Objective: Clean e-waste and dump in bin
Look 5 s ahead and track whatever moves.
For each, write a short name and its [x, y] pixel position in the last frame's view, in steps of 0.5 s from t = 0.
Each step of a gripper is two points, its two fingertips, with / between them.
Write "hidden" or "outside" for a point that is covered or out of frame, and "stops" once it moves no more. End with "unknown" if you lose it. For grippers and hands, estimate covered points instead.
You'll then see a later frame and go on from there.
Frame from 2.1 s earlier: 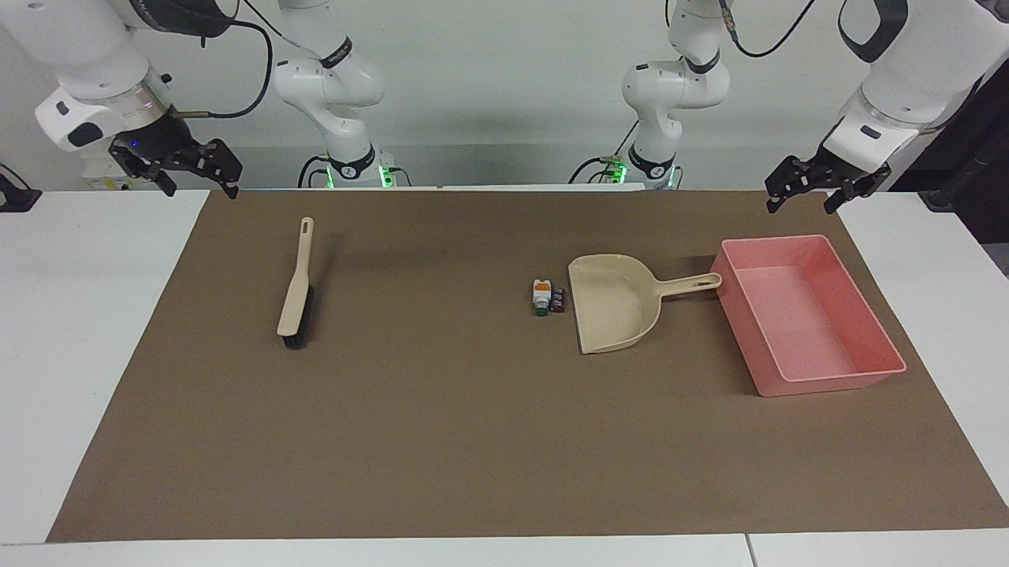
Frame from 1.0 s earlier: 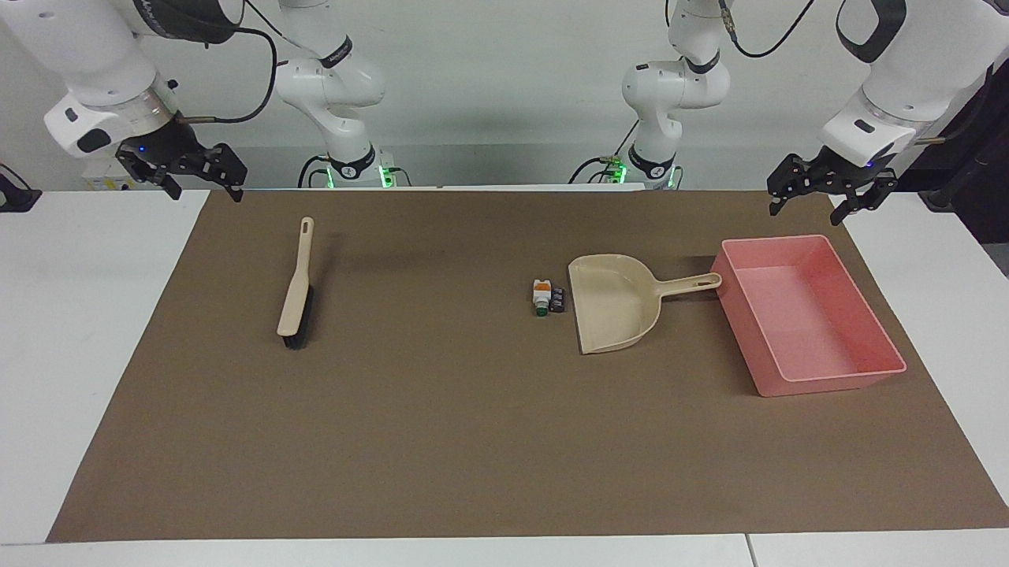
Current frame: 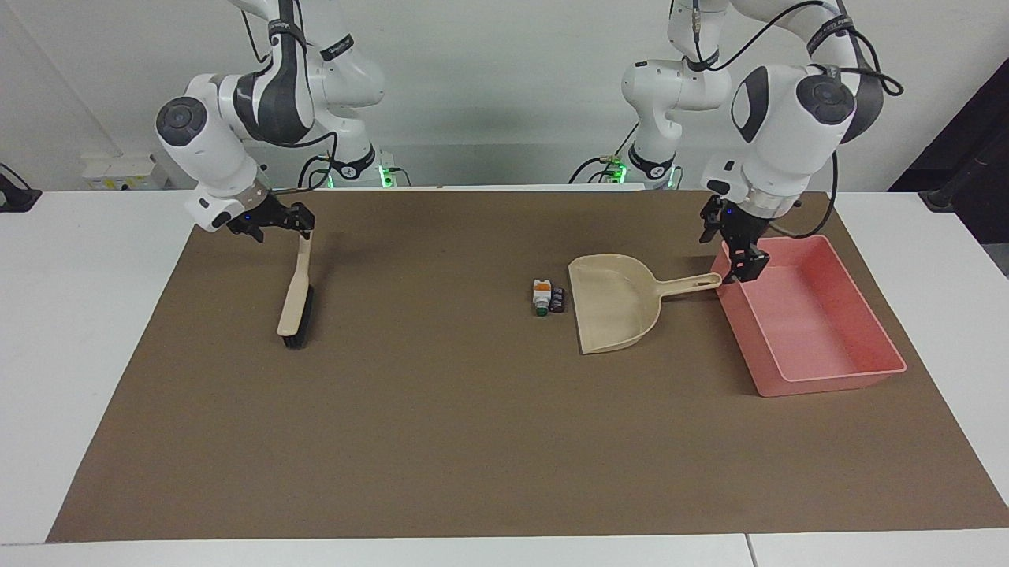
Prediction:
beige hand brush: [298, 291] [298, 291] [298, 291] [298, 291] [298, 291] [298, 291] [303, 290] [335, 286] [407, 281] [462, 283] [491, 290]
robot's left gripper: [707, 244]/[729, 281] [675, 264]/[689, 299] [664, 271]/[678, 303] [667, 285]/[672, 298] [673, 287]/[678, 299] [688, 282]/[692, 293] [675, 279]/[677, 291] stops
robot's right gripper: [263, 240]/[306, 237] [275, 257]/[314, 255] [287, 257]/[320, 254] [291, 260]/[319, 255] [291, 260]/[319, 256] [296, 259]/[316, 257] [302, 258]/[313, 257] [326, 245]/[338, 244] [405, 240]/[416, 239] [455, 245]/[466, 245] [488, 250]/[499, 250]

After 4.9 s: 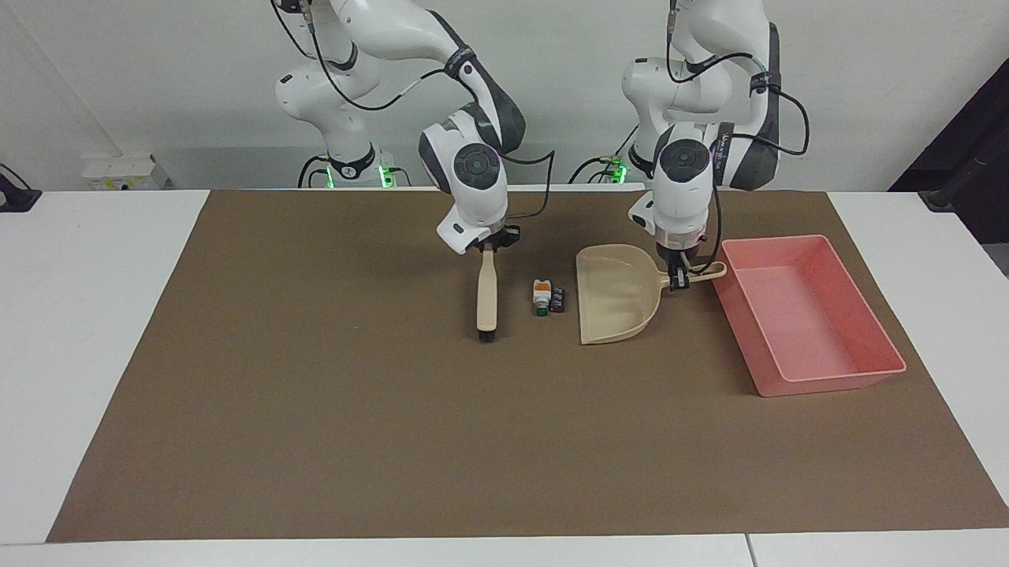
beige hand brush: [487, 290] [506, 287] [521, 283] [538, 281] [556, 280] [567, 279] [575, 279] [566, 277] [489, 280] [375, 279] [297, 285]
beige dustpan: [624, 291] [619, 289] [618, 288] [618, 288] [618, 288] [618, 288] [618, 288] [611, 287] [606, 285] [628, 272] [726, 262]
white, orange and green push-button switch: [542, 296] [542, 296] [543, 296] [553, 297] [570, 297] [584, 295] [591, 296] [591, 296] [585, 297] [608, 283] [707, 273]
small black electronic component: [558, 299] [558, 299] [558, 299] [567, 301] [584, 305] [605, 312] [602, 312] [602, 313] [597, 313] [633, 304] [727, 292]
robot's left gripper: [673, 278]/[676, 290] [667, 276]/[670, 288] [667, 275]/[669, 287] [667, 275]/[669, 287] [667, 275]/[669, 287] [666, 275]/[669, 287] [665, 276]/[668, 288] [658, 276]/[661, 288] [654, 279]/[656, 291] [679, 266]/[682, 278] [783, 250]/[790, 263]
robot's right gripper: [483, 251]/[494, 251] [501, 248]/[512, 248] [519, 250]/[530, 250] [539, 248]/[550, 249] [557, 246]/[568, 247] [569, 246]/[580, 246] [580, 244]/[591, 245] [568, 241]/[579, 242] [487, 239]/[499, 240] [377, 235]/[389, 235] [302, 247]/[314, 247]

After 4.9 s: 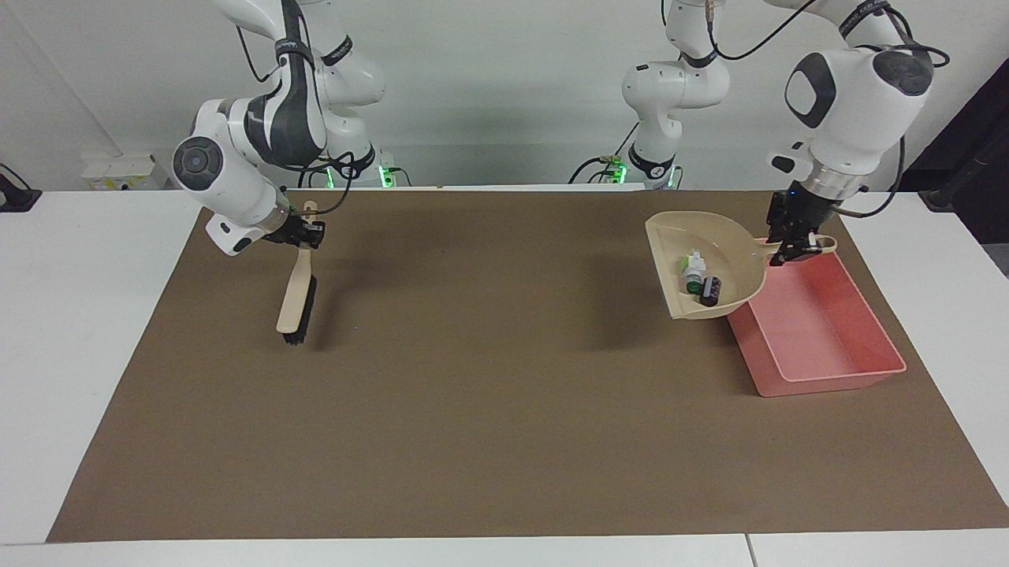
beige dustpan: [713, 261] [811, 265] [870, 259] [882, 250] [867, 240] [759, 251] [648, 274] [611, 296] [600, 305] [592, 308] [586, 309]
white, orange and green push-button switch: [694, 273] [795, 274] [836, 273] [762, 275] [749, 281] hidden [749, 282] stops
small black electronic component: [711, 291] [829, 294] [849, 287] [781, 327] hidden [774, 350] [774, 350] hidden hidden [776, 350] hidden
robot's left gripper: [769, 251]/[776, 264] [866, 241]/[877, 254] [932, 227]/[943, 240] [955, 219]/[963, 233] [956, 202]/[963, 217] [831, 238]/[834, 253] [702, 268]/[702, 282] [665, 291]/[665, 304] [651, 298]/[653, 310] [642, 299]/[645, 311] [635, 291]/[640, 313]
robot's right gripper: [303, 246]/[315, 246] [297, 255]/[308, 255] [300, 256]/[311, 256] [299, 257]/[312, 257] [277, 256]/[319, 255] [246, 251]/[294, 250] [197, 209]/[254, 209] [166, 195]/[226, 197] stops

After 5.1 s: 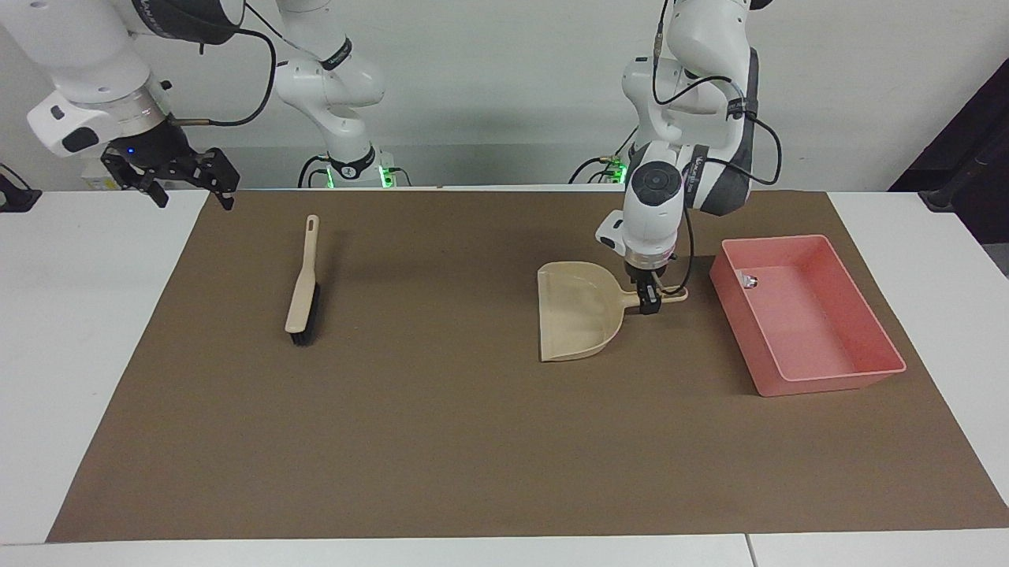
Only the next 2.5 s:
robot's left gripper: [636, 285]/[645, 311] [682, 254]/[718, 281] [715, 259]/[764, 266] [768, 208]/[822, 213] stops

